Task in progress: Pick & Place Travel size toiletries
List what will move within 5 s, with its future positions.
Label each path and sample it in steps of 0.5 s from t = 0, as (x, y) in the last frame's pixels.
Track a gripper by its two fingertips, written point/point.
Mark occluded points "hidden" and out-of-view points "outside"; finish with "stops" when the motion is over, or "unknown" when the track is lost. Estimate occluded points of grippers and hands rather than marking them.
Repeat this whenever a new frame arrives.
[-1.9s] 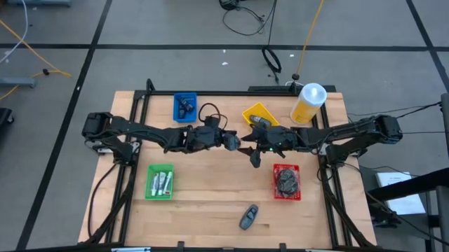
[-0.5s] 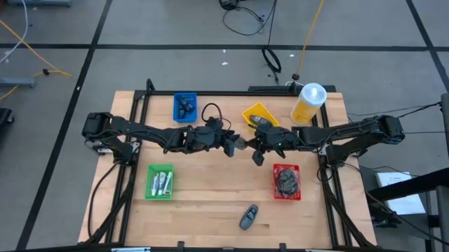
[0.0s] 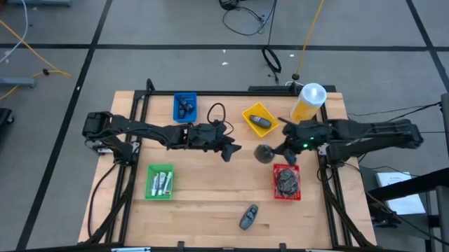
dark item in clear plastic bag: (264, 154) (291, 176) (285, 181) (285, 181) (285, 181) (286, 181) (286, 180) (286, 180) (286, 180) hidden (286, 180)
robot's left gripper: (236, 140)/(241, 146) (236, 147)/(241, 153) (235, 159)/(240, 166) (233, 174)/(237, 181) (230, 174)/(236, 181) (221, 177)/(227, 185) (192, 169)/(199, 177) (182, 171)/(189, 180) (180, 167)/(186, 177) (181, 164)/(188, 173) (183, 160)/(189, 169)
robot's right gripper: (272, 151)/(272, 151) (297, 170)/(297, 170) (287, 179)/(288, 179) (288, 181)/(289, 180) (289, 176)/(289, 175) (289, 171)/(288, 171) (281, 169)/(281, 169) (270, 175)/(270, 175) (262, 189)/(262, 189) (253, 199)/(252, 199) (254, 205)/(248, 198)

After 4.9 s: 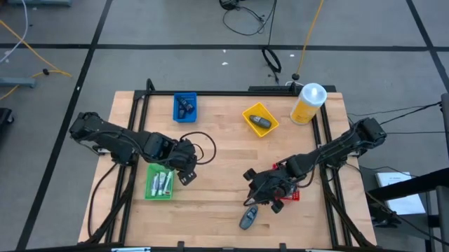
small dark grey bottle: (248, 216) (248, 216) (248, 216) (248, 216) (248, 217) (248, 217) (246, 217) (239, 208) (239, 157) (253, 125) (260, 121)
robot's left gripper: (183, 161)/(189, 170) (185, 157)/(191, 167) (186, 153)/(191, 163) (185, 155)/(190, 166) (185, 155)/(191, 166) (186, 155)/(191, 165) (186, 155)/(191, 165) (183, 156)/(188, 166) (182, 157)/(186, 168) (179, 156)/(184, 166) (171, 136)/(176, 146)
robot's right gripper: (252, 204)/(248, 198) (254, 209)/(246, 199) (251, 214)/(242, 203) (252, 220)/(243, 211) (254, 220)/(245, 211) (255, 217)/(247, 209) (253, 217)/(248, 210) (245, 208)/(241, 200) (244, 163)/(245, 154) (256, 127)/(261, 122) (258, 123)/(264, 120)

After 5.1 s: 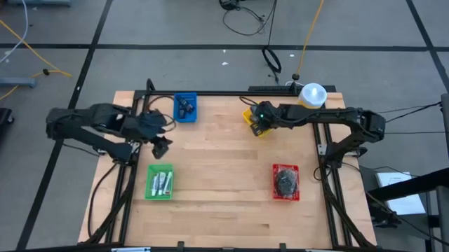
robot's left gripper: (168, 133)/(174, 142) (161, 137)/(167, 144) (166, 145)/(167, 150) (162, 146)/(162, 146) (165, 154)/(165, 154) (172, 160)/(172, 160) stops
robot's right gripper: (258, 122)/(264, 118) (258, 121)/(265, 117) (258, 120)/(264, 115) (273, 118)/(273, 117) (286, 127)/(286, 127) (290, 133)/(290, 133) (281, 149)/(281, 149) stops

